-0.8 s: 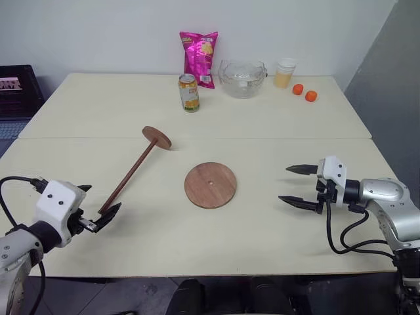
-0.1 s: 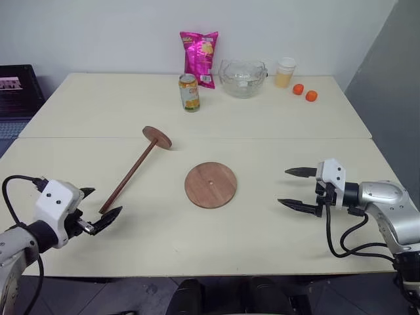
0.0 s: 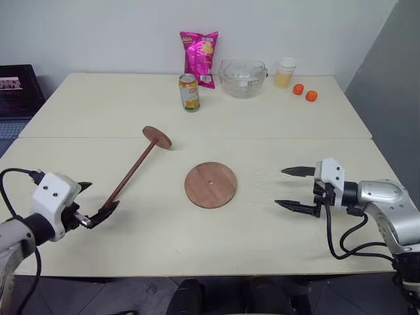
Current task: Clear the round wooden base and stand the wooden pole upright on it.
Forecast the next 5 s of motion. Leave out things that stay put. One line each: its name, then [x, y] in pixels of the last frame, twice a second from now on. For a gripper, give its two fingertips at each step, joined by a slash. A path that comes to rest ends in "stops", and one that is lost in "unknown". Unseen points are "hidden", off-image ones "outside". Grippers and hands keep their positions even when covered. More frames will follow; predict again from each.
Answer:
wooden pole with round disc top: [135, 167] [135, 167] [135, 167] [135, 167] [135, 167] [136, 168] [145, 133] [170, 105] [196, 109] [208, 116] [206, 120]
left gripper: [93, 183]/[120, 201] [104, 154]/[127, 167] [120, 164]/[136, 173] [134, 172]/[144, 178] [136, 171]/[146, 176] [138, 171]/[142, 175] [145, 146]/[149, 149] [180, 124]/[185, 128] [207, 129]/[211, 133] [217, 135]/[222, 138] [215, 138]/[219, 141]
right gripper: [281, 171]/[274, 201] [244, 175]/[241, 210] [236, 174]/[235, 211] [230, 174]/[229, 212] [230, 177]/[230, 215] [230, 177]/[230, 215] [237, 173]/[236, 209] [253, 164]/[246, 199] [262, 167]/[255, 201] [264, 173]/[257, 205] [265, 174]/[258, 207]

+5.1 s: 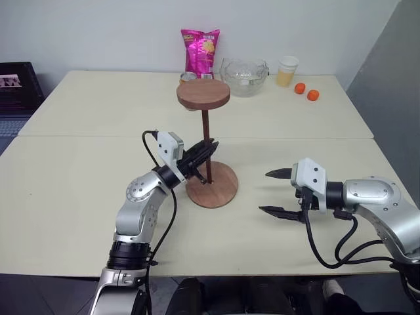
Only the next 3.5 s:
wooden pole with round disc top: [205, 121] [208, 123] [210, 124] [210, 126] [209, 129] [208, 132] [206, 133] [203, 133]
left gripper: [214, 138]/[219, 142] [216, 140]/[220, 143] [218, 142]/[222, 145] [218, 144]/[223, 147] [217, 147]/[221, 151] [216, 149]/[220, 153] [214, 150]/[219, 155] [211, 155]/[216, 160]

